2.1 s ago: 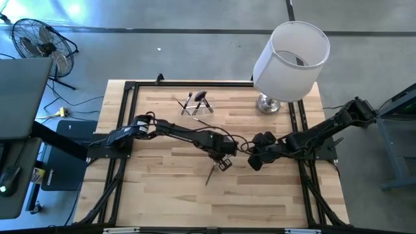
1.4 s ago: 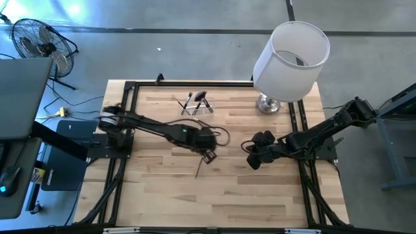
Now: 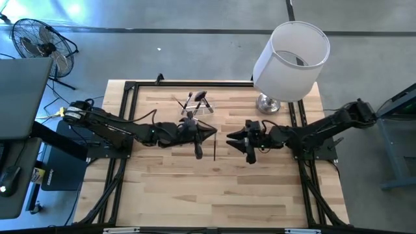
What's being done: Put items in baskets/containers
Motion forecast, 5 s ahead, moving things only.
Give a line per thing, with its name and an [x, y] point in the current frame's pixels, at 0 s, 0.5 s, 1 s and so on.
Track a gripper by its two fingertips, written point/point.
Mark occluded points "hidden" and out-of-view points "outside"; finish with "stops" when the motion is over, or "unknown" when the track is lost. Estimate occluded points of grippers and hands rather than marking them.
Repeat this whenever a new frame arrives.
brown makeup brush: [215, 145] [214, 146] [214, 147] [213, 144] [214, 140] [214, 135] [208, 124] [200, 110] [194, 100] [193, 102] [192, 103]
robot's left gripper: [217, 130]/[217, 130] [217, 131]/[217, 131] [217, 132]/[217, 132] [218, 133]/[218, 133] [217, 133]/[218, 137] [198, 112]/[201, 119] [173, 119]/[175, 125] [169, 125]/[171, 131] stops
robot's right gripper: [227, 142]/[227, 136] [213, 147]/[213, 141] [212, 143]/[213, 138] [212, 139]/[212, 138] [212, 140]/[212, 139] [213, 133]/[214, 132] [197, 120]/[197, 120] [189, 97]/[189, 96] [195, 96]/[195, 95] stops

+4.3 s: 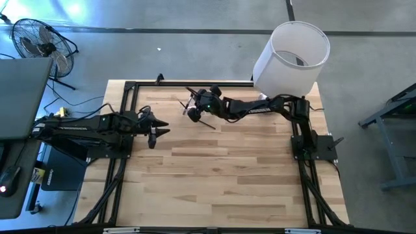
thin black makeup brush: [204, 124] [204, 124] [204, 124] [204, 124] [204, 124] [204, 124] [204, 124] [204, 125] [201, 134] [198, 147] [198, 148]
robot's left gripper: [169, 124]/[170, 130] [169, 124]/[170, 130] [169, 124]/[170, 129] [168, 121]/[170, 126] [168, 120]/[170, 125] [166, 115]/[169, 120] [166, 115]/[169, 120] [166, 115]/[168, 120] [172, 130]/[174, 135] [181, 140]/[182, 146] [185, 145]/[185, 151]
robot's right gripper: [194, 98]/[195, 97] [193, 98]/[195, 96] [195, 102]/[198, 99] [212, 134]/[214, 131] [221, 138]/[223, 135] [217, 135]/[220, 130] [215, 129]/[218, 125] [214, 130]/[215, 129] [212, 141]/[212, 140] [211, 152]/[211, 152] [211, 152]/[211, 152]

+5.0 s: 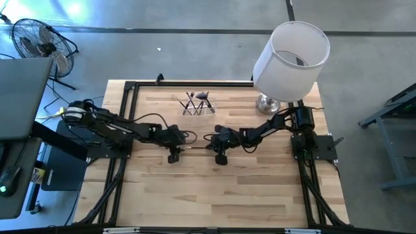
thin black makeup brush: [198, 148] [198, 148] [199, 147] [200, 140] [205, 125] [212, 117] stops
robot's left gripper: [185, 145]/[185, 151] [186, 146]/[186, 152] [184, 150]/[184, 150] [184, 150]/[184, 150] [193, 143]/[193, 143] stops
robot's right gripper: [211, 152]/[211, 152] [211, 152]/[211, 151] [210, 152]/[210, 151] [215, 143]/[215, 141] [218, 147]/[217, 143] [223, 135]/[223, 131] [223, 127]/[224, 126] [227, 123]/[228, 121] [222, 123]/[226, 117] [222, 117]/[226, 111] [220, 126]/[221, 123]

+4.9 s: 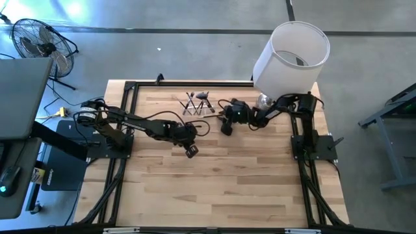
brown makeup brush: [192, 103] [194, 90] stops
thin black makeup brush: [211, 116] [211, 125] [203, 143] [196, 151] [195, 155] [193, 158] [192, 159] [192, 160] [193, 160] [194, 160] [197, 158]
clear holder with brushes: [198, 109] [200, 94] stops
robot's left gripper: [195, 142]/[195, 142] [195, 144]/[195, 144] [181, 151]/[181, 151] [177, 160]/[177, 160] [181, 157]/[181, 157] [183, 157]/[183, 160] [185, 153]/[184, 158] [187, 157]/[186, 162] [184, 161]/[184, 161] [184, 160]/[184, 160] [187, 157]/[187, 157]
robot's right gripper: [220, 125]/[221, 120] [218, 133]/[218, 132] [214, 151]/[214, 150] [212, 160]/[212, 160] [208, 163]/[208, 163] [207, 162]/[207, 162] [207, 164]/[207, 164] [207, 164]/[207, 164] [207, 163]/[207, 163] [213, 160]/[213, 160] [220, 158]/[221, 152]

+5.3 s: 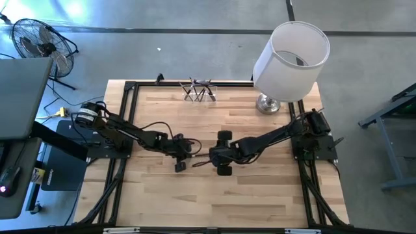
thin black makeup brush: [200, 155] [203, 155] [203, 155] [203, 155] [205, 155] [212, 153] [220, 142] [220, 128] [219, 124] [219, 120] [219, 119]
robot's left gripper: [189, 156]/[189, 156] [192, 158]/[192, 158] [194, 158]/[194, 158] [196, 158]/[196, 158] [197, 156]/[197, 160] [193, 148]/[194, 152] [194, 141]/[195, 145] [208, 129]/[208, 134] [211, 120]/[212, 126] [221, 122]/[221, 129] [220, 119]/[221, 125]
robot's right gripper: [216, 156]/[216, 148] [213, 159]/[212, 151] [215, 159]/[215, 153] [218, 158]/[218, 158] [219, 158]/[219, 158] [225, 159]/[226, 158] [227, 149]/[227, 149] [221, 132]/[221, 132] [220, 130]/[220, 129] [220, 126]/[221, 125] [220, 126]/[220, 125]

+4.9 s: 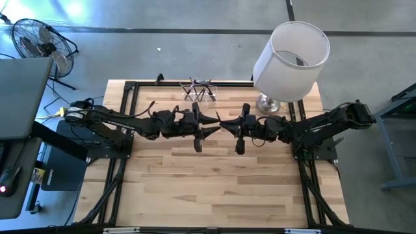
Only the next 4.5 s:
thin black makeup brush: [219, 119] [219, 120] [219, 121] [219, 122] [218, 123] [219, 122] [219, 122] [219, 122] [215, 121] [199, 109]
robot's left gripper: [220, 119]/[221, 125] [220, 123]/[220, 129] [219, 120]/[220, 126] [219, 118]/[220, 124] [219, 116]/[220, 122] [220, 116]/[220, 122] [220, 115]/[221, 121] [221, 118]/[221, 119] [220, 116]/[220, 116] [206, 105]/[206, 105]
robot's right gripper: [220, 126]/[221, 125] [220, 126]/[220, 126] [220, 127]/[220, 126] [220, 128]/[220, 128] [220, 129]/[220, 129] [220, 127]/[220, 127] [220, 127]/[220, 127] [220, 128]/[220, 127] [221, 128]/[222, 123] [226, 136]/[228, 131]

